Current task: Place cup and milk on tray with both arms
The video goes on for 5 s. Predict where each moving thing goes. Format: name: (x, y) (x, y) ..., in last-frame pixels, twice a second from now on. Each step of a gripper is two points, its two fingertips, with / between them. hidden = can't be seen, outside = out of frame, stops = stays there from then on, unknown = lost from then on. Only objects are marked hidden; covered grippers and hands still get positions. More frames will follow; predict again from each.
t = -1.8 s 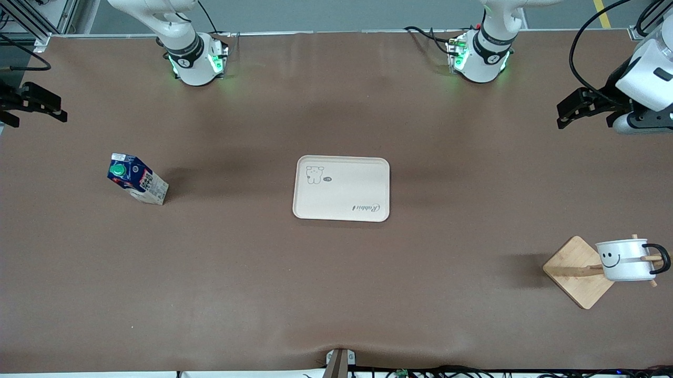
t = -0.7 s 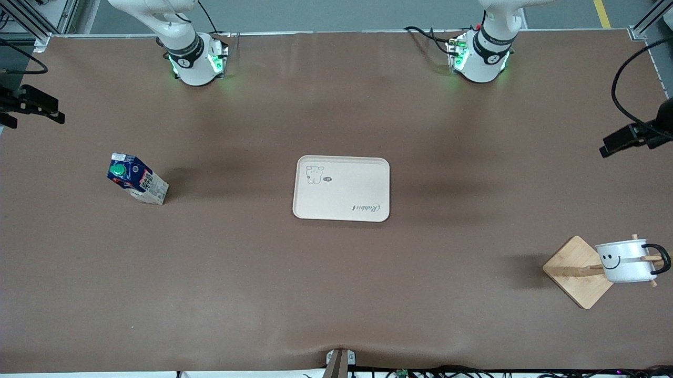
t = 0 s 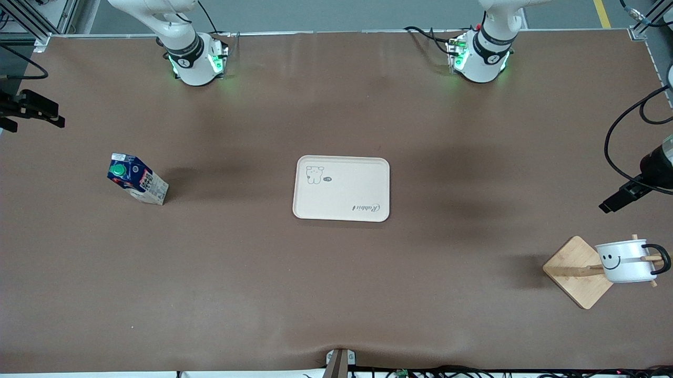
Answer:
white smiley mug: (628, 260) (628, 260) (628, 260) (628, 260) (628, 260) (628, 260) (628, 260) (628, 263) (622, 266) (613, 265) (595, 257)
robot's left gripper: (605, 210)/(632, 190) (596, 231)/(616, 206) (589, 250)/(608, 227) (585, 256)/(602, 239) (586, 258)/(606, 243) (590, 258)/(610, 247) (591, 261)/(609, 252) (593, 261)/(602, 257) (588, 264)/(592, 262) (581, 262)/(585, 261) (565, 253)/(569, 252)
robot's right gripper: (18, 128)/(62, 124) (25, 135)/(68, 130) (34, 143)/(75, 138) (41, 150)/(80, 146) (46, 151)/(84, 148) (49, 152)/(86, 149) (48, 155)/(85, 154) (58, 159)/(94, 159) (75, 167)/(109, 166) (90, 166)/(122, 166) (95, 165)/(126, 165)

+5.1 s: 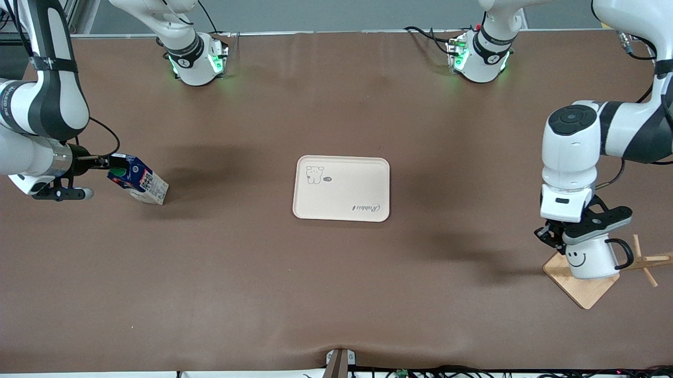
blue and white milk carton: (138, 178) (138, 178) (138, 179) (138, 179) (133, 178) (130, 174) (142, 170) (181, 169) (228, 164) (269, 172) (304, 180)
white smiley mug: (593, 256) (551, 245) (482, 222) (414, 200) (380, 176) (372, 168) stops
robot's left gripper: (562, 253)/(566, 251) (522, 239)/(525, 237) (453, 215)/(456, 214) (392, 193)/(395, 191) (359, 178)/(362, 176) (357, 167)/(360, 165) (357, 167)/(360, 165) (355, 166)/(357, 164) (351, 171)/(364, 163) (357, 177)/(383, 162) (409, 204)/(438, 187)
robot's right gripper: (95, 165)/(126, 165) (102, 166)/(132, 166) (108, 166)/(137, 166) (119, 168)/(140, 168) (115, 167)/(135, 167) (110, 162)/(130, 162) (121, 155)/(144, 158) (164, 154)/(187, 157) (217, 147)/(241, 151) (260, 155)/(283, 160) (298, 168)/(319, 172)

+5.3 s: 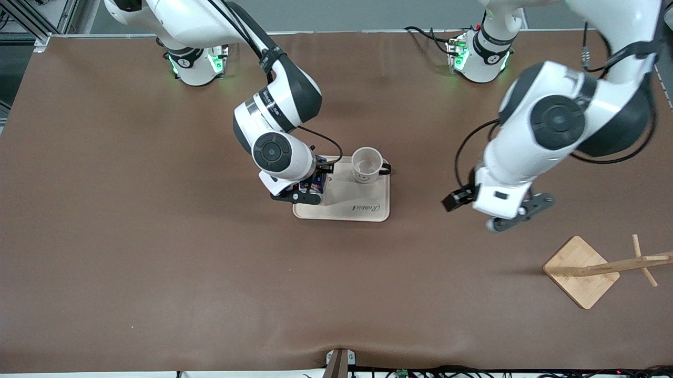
robot's left gripper: (450, 206)/(483, 190) (532, 183)/(572, 169) (572, 153)/(620, 144) (578, 125)/(625, 121) (565, 110)/(612, 106) (569, 104)/(617, 99) (566, 112)/(611, 108) (563, 113)/(608, 109) (559, 112)/(605, 109) stops
robot's right gripper: (304, 167)/(325, 169) (305, 167)/(326, 169) (301, 167)/(330, 169) (300, 167)/(330, 169) (300, 167)/(330, 169) (299, 171)/(329, 173) (280, 169)/(313, 173) (187, 189)/(223, 190) (51, 171)/(88, 178) (21, 125)/(62, 132) (19, 114)/(61, 117)

